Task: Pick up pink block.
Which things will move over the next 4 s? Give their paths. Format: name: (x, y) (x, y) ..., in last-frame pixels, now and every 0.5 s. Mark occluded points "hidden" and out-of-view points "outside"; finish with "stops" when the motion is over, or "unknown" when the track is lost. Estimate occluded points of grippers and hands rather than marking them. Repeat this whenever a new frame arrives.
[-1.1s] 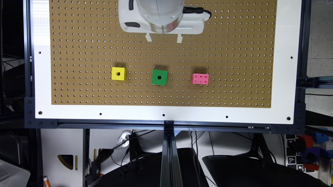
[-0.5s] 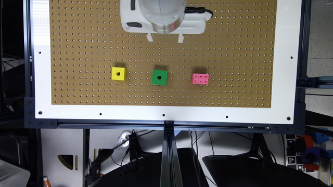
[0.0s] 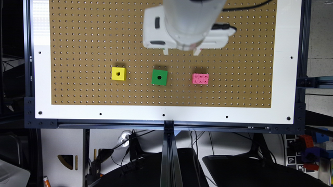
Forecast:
gripper: (181, 52) (196, 65) (207, 66) (204, 70) (202, 74) (200, 76) (201, 79) (201, 79) (204, 77)

